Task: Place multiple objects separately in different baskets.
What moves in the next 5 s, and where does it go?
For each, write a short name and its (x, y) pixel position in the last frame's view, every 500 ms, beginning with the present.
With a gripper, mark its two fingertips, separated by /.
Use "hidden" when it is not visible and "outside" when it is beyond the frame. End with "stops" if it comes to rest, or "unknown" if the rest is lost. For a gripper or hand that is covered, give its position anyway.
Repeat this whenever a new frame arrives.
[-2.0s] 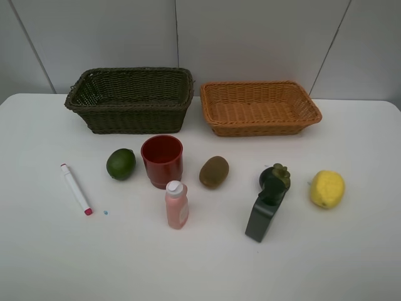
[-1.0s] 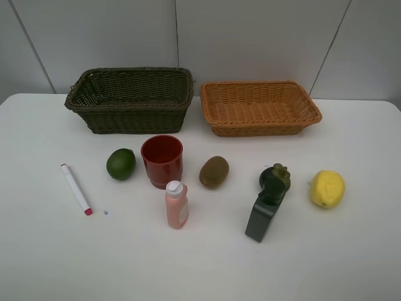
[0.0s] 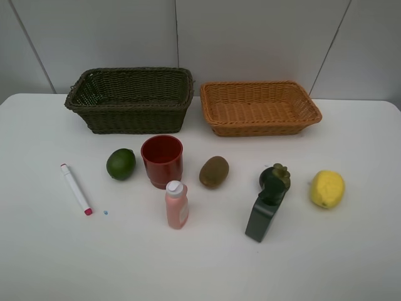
yellow lemon: (328, 189) (328, 189) (328, 189) (328, 189) (328, 189) (328, 189) (329, 185) (332, 172) (335, 158) (324, 134) (305, 106)
black robot gripper: outside outside (350, 133)/(400, 144) (329, 163)/(382, 172) (315, 181)/(364, 190) (309, 190)/(356, 198) (306, 188)/(350, 195) (311, 175)/(351, 181) (315, 162)/(351, 167) (306, 139)/(338, 142) (289, 112)/(318, 113)

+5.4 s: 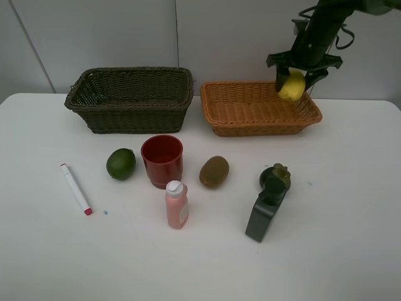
yellow lemon: (292, 85) (288, 107) (286, 107) (289, 105) (293, 108) stops
black robot gripper: (278, 92)/(304, 92) (274, 114)/(298, 114) (273, 114)/(298, 114) (269, 110)/(305, 108) (269, 107)/(305, 106) (272, 91)/(311, 91) (272, 114)/(315, 113) (271, 137)/(319, 135) (261, 163)/(308, 163) (256, 185)/(301, 184) (254, 189)/(298, 189)

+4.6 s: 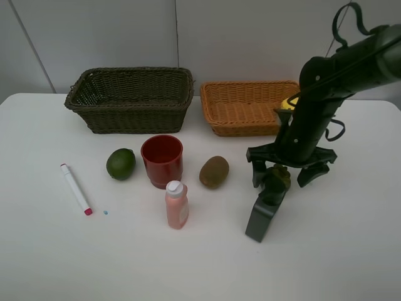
dark mangosteen: (275, 179) (275, 179) (276, 179) (279, 174) (285, 127) (286, 57) (276, 83) (268, 104) (268, 105) (262, 107) (249, 104)
black robot gripper: (256, 187)/(300, 187) (255, 189)/(297, 189) (259, 189)/(293, 189) (262, 183)/(295, 183) (267, 136)/(302, 135) (266, 66)/(302, 65) (260, 91)/(290, 90) (254, 111)/(281, 109) (254, 112)/(282, 110) (250, 113)/(286, 111) (250, 108)/(287, 106)

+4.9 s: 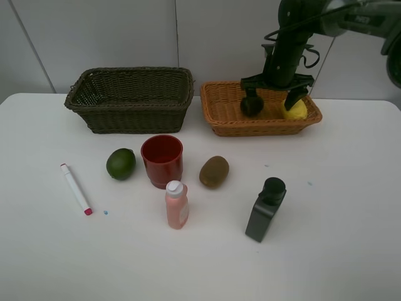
dark mangosteen: (252, 105) (241, 100) (232, 98) (228, 98) (228, 98) hidden hidden hidden hidden hidden hidden
brown kiwi: (214, 172) (214, 172) (214, 172) (214, 172) (214, 172) (214, 172) (214, 172) (215, 172) (215, 173) (216, 173) (222, 160)
black robot gripper: (250, 113)/(286, 111) (250, 91)/(288, 90) (247, 73)/(295, 78) (238, 100)/(289, 104) (215, 145)/(264, 145) (198, 159)/(246, 163) (193, 163)/(239, 172) (194, 176)/(236, 185) (197, 177)/(232, 185) (200, 177)/(229, 184) (207, 167)/(236, 171)

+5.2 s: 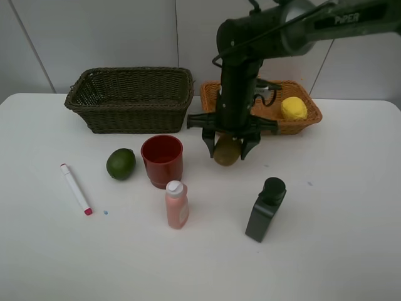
brown kiwi: (227, 149) (239, 65) (269, 68) (261, 93) (260, 108) (258, 111) (263, 109) stops
black robot gripper: (212, 157)/(242, 159) (224, 74)/(254, 76) (255, 76)/(282, 77) (249, 99)/(273, 99) (247, 113)/(272, 112) (245, 115)/(274, 115) (242, 112)/(279, 110) (252, 83)/(294, 83) (256, 36)/(308, 47) (267, 96)/(328, 114) (258, 154)/(321, 174)

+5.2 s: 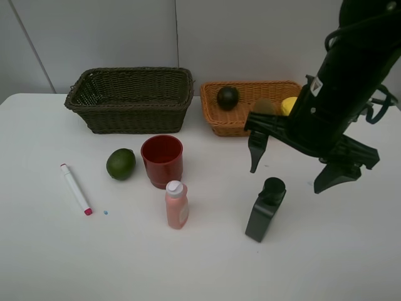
black rectangular bottle: (265, 209) (265, 209) (265, 209) (263, 210) (261, 211) (256, 185) (244, 128) (232, 71) (209, 44) (168, 64) (167, 87)
black robot gripper: (253, 172)/(316, 193) (236, 193)/(297, 212) (230, 203)/(287, 221) (235, 209)/(280, 223) (244, 213)/(271, 221) (239, 188)/(267, 194) (229, 131)/(257, 133) (219, 74)/(248, 73) (197, 48)/(223, 45) (158, 68)/(175, 66) (158, 90)/(174, 90)

